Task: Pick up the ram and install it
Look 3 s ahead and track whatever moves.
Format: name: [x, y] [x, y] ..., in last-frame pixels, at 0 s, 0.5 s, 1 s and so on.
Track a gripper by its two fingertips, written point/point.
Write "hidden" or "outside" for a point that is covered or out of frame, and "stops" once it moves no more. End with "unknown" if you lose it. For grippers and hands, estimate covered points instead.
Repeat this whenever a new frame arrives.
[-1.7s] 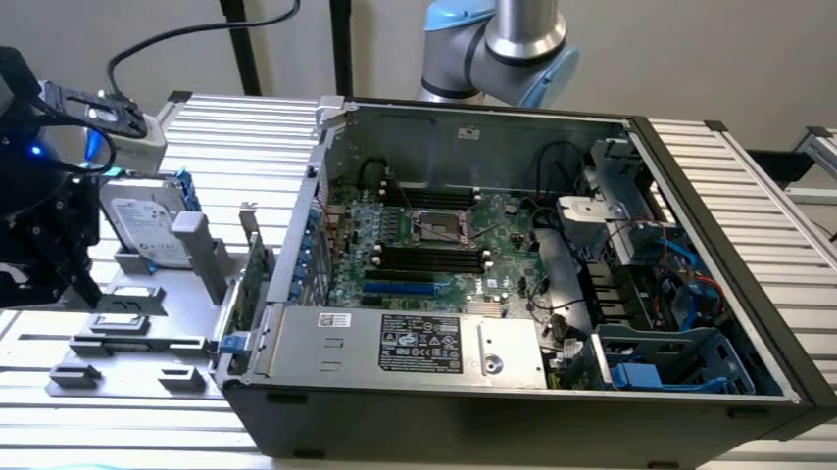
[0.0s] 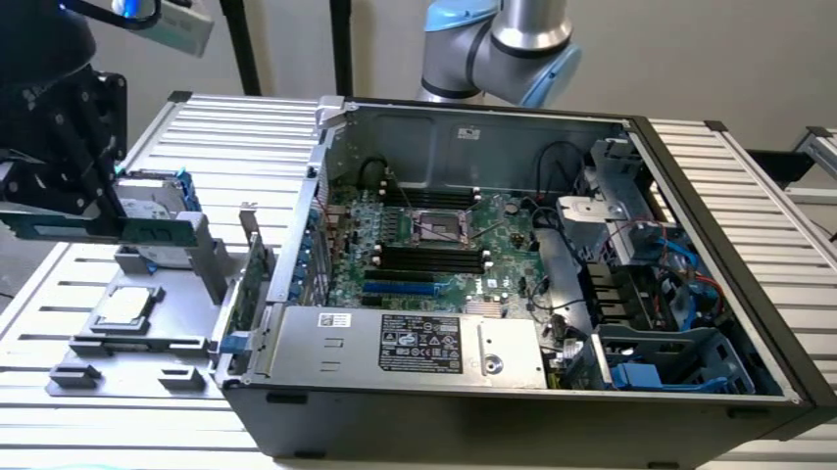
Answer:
green RAM stick: [101, 230] [116, 217] [131, 205] [146, 192] [166, 185] [186, 179] [201, 174]
gripper: [113, 224]/[110, 228] [125, 207]/[122, 211] [142, 198]/[140, 201] [159, 189]/[158, 192] [177, 180]/[175, 183] [197, 175]/[195, 178] [219, 170]/[218, 173]

